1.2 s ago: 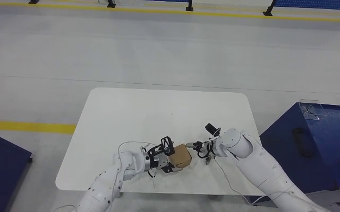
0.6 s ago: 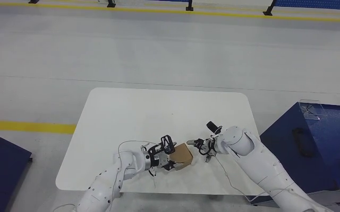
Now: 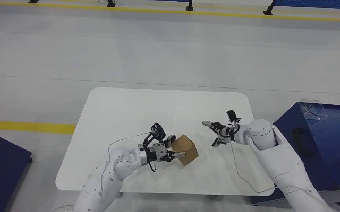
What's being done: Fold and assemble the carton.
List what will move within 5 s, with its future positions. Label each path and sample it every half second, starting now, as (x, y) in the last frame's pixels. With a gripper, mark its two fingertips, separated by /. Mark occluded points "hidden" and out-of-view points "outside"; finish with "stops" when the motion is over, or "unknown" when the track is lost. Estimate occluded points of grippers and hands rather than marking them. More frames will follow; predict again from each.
small brown cardboard carton: (185, 150) (177, 147) (171, 145) stops
robot's left gripper: (176, 139)/(186, 154) (169, 139)/(178, 139) (151, 113)/(166, 122) (178, 130)/(188, 142) (185, 138)/(185, 138) (185, 137)/(185, 137) (184, 136)/(184, 136) (182, 135)/(182, 136) (180, 131)/(180, 131) (162, 118)/(173, 127) (153, 115)/(178, 136)

